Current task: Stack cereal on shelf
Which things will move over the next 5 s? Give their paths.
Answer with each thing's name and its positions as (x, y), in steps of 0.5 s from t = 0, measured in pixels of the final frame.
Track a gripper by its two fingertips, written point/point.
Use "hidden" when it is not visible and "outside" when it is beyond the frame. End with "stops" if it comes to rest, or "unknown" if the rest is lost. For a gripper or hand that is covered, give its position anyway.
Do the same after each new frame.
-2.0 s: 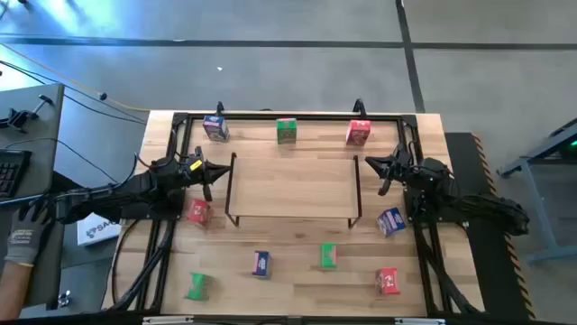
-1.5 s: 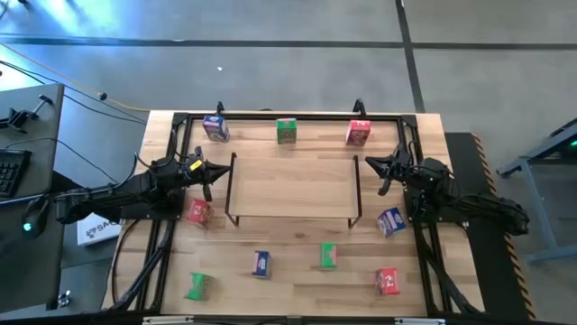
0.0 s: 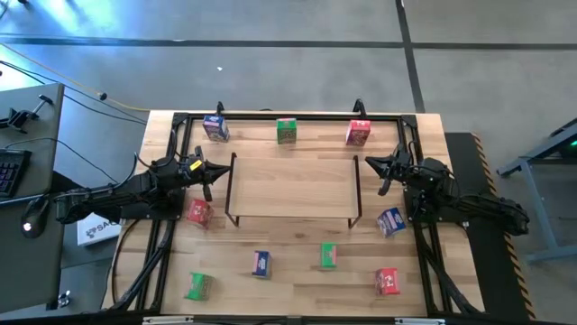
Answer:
red cereal box: (358, 133) (358, 133) (358, 133) (358, 133) (358, 133) (358, 133) (358, 133) (358, 133) (357, 132) (346, 121) (335, 111)
robot's left gripper: (230, 168)/(230, 168) (229, 164)/(229, 164) (225, 154)/(225, 154) (225, 150)/(225, 150) (225, 150)/(225, 150) (223, 145)/(223, 145) stops
robot's right gripper: (365, 158)/(365, 158) (365, 158)/(365, 158) (375, 149)/(375, 149) (379, 134)/(379, 134) (355, 107)/(355, 107) (352, 118)/(355, 114) (358, 132)/(361, 118) (358, 132)/(360, 119) (357, 136)/(360, 124) (359, 136)/(360, 129) (351, 113)/(353, 105)

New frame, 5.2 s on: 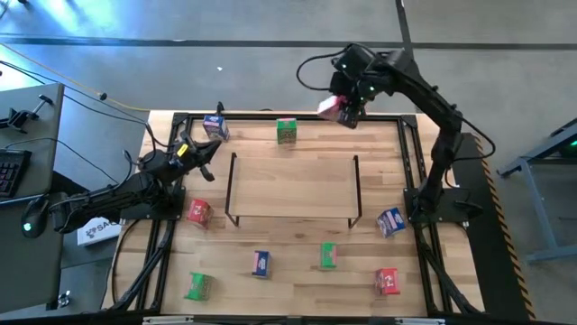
red cereal box: (332, 107) (315, 150) (318, 154) (337, 162) (339, 164) (340, 165) stops
robot's left gripper: (221, 141)/(221, 141) (221, 141)/(221, 141) (222, 143)/(222, 143) (222, 143)/(222, 143) (222, 142)/(222, 142) (222, 142)/(222, 142) (222, 142)/(222, 142) (222, 142)/(222, 142) (222, 143)/(222, 143) (224, 127)/(224, 127) (226, 112)/(226, 112)
robot's right gripper: (339, 112)/(341, 103) (324, 153)/(325, 144) (327, 156)/(329, 148) (345, 162)/(346, 154) (346, 165)/(348, 152) (346, 163)/(348, 149) (343, 164)/(344, 150) (340, 144)/(342, 131) (340, 120)/(340, 119) (340, 120)/(340, 120) (340, 125)/(340, 125)

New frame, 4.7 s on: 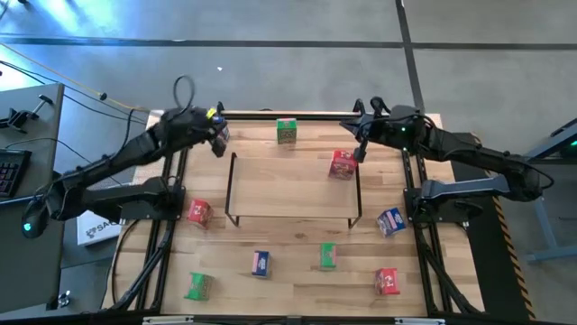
blue cereal box: (215, 128) (215, 128) (215, 128) (215, 128) (215, 128) (215, 125) (213, 118) (212, 111) (245, 121) (280, 163) (287, 163)
robot's left gripper: (227, 121)/(227, 121) (221, 114)/(221, 114) (224, 127)/(225, 131) (225, 123)/(227, 136) (220, 113)/(221, 128) (215, 115)/(216, 130) (213, 120)/(214, 131) (207, 107)/(209, 114) (236, 116)/(237, 125) (271, 155)/(271, 163) (275, 153)/(275, 167)
robot's right gripper: (340, 123)/(340, 123) (341, 125)/(341, 125) (340, 132)/(340, 132) (341, 134)/(341, 134) (341, 137)/(341, 137) (341, 137)/(341, 137) (341, 137)/(341, 137) (341, 137)/(341, 137) (341, 136)/(341, 136) (340, 140)/(340, 140) (339, 142)/(339, 142)

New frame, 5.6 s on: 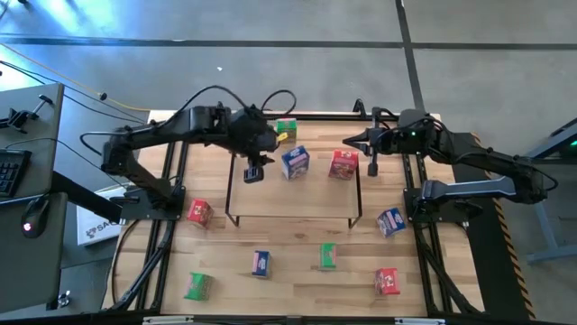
red cereal box: (343, 165) (343, 165) (343, 165) (343, 165) (343, 165) (340, 165) (337, 164) (336, 162) stops
blue cereal box: (296, 162) (297, 161) (306, 161) stops
robot's left gripper: (272, 154)/(272, 161) (283, 162)/(283, 162) (293, 159)/(293, 159) (286, 151)/(286, 151) (286, 155)/(287, 155) (294, 160)/(294, 160) (296, 160)/(296, 160) (295, 164)/(295, 164) (295, 159)/(295, 159) (290, 149)/(290, 150) (277, 122)/(278, 124)
robot's right gripper: (342, 142)/(342, 142) (345, 145)/(345, 145) (345, 145)/(345, 145) (347, 150)/(347, 150) (362, 165)/(362, 165) (352, 165)/(352, 165) (348, 162)/(348, 162) (350, 162)/(350, 162) (345, 167)/(345, 167) (343, 168)/(343, 168) (348, 164)/(348, 164)

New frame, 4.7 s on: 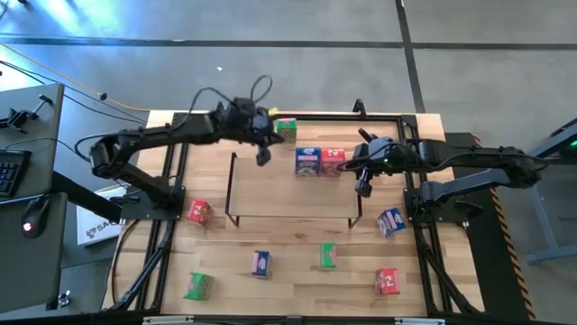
green cereal box: (287, 131) (287, 131) (287, 131) (287, 130) (286, 130) (287, 131) (282, 125) (264, 126) (275, 154) stops
robot's left gripper: (282, 138)/(282, 138) (278, 120)/(279, 127) (283, 115)/(285, 129) (279, 114)/(282, 127) (279, 117)/(281, 129) (281, 121)/(282, 129) (275, 112)/(276, 121) (255, 117)/(255, 127) (267, 141)/(267, 151) (270, 145)/(271, 155) (270, 144)/(271, 157)

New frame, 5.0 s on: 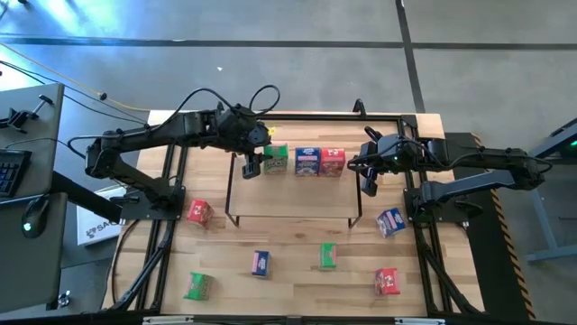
robot's left gripper: (270, 144)/(271, 157) (269, 137)/(271, 152) (255, 153)/(257, 160) (267, 152)/(267, 155) (269, 157)/(270, 160) (258, 158)/(259, 161) (265, 174)/(265, 177) stops
robot's right gripper: (347, 167)/(348, 164) (347, 167)/(348, 164) (348, 168)/(348, 164) (347, 168)/(348, 164) (347, 167)/(348, 164) (348, 169)/(348, 165) (350, 192)/(350, 190) (380, 224)/(384, 216) (392, 228)/(406, 220) (390, 227)/(405, 220) (383, 229)/(397, 224)

